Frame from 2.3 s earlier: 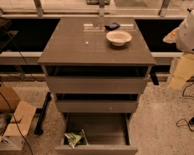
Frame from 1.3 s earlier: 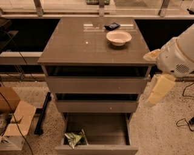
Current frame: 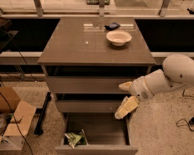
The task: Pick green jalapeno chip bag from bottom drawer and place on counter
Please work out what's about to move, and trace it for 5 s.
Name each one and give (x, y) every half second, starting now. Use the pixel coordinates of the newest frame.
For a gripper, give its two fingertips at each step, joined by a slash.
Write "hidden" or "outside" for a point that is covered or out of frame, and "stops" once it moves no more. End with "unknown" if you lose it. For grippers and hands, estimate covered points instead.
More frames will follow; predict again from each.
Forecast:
robot gripper: (119, 87)/(116, 117) (112, 92)/(107, 121) (102, 99)/(95, 126) (92, 106)/(85, 130) (88, 113)/(81, 134) (86, 116)/(77, 137) (85, 120)/(75, 140) (87, 122)/(76, 140) stops

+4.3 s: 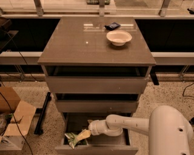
green jalapeno chip bag: (76, 139) (76, 139) (76, 139) (76, 138) (75, 138) (76, 136) (77, 134) (82, 133) (85, 135) (89, 131) (92, 120)
robot gripper: (88, 121)/(76, 139) (88, 121)/(76, 139) (86, 123)/(74, 141) (83, 127)/(72, 143) (78, 134)/(72, 141) (77, 133)/(74, 138) (77, 132)/(76, 134) (83, 131)/(82, 134) (89, 132)/(88, 139) (94, 128)/(92, 136) (98, 118)/(94, 126)

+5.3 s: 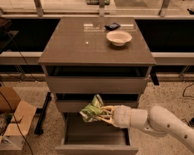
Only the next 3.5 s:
green jalapeno chip bag: (93, 110) (89, 97) (78, 84) (70, 74) (65, 65) (59, 52) (53, 40) (56, 36)
robot gripper: (99, 108)/(95, 117) (95, 95)/(91, 104) (86, 81)/(82, 91) (79, 72)/(75, 81) (74, 61)/(71, 72) (66, 47)/(64, 58) (59, 35)/(56, 45) (59, 30)/(58, 39)

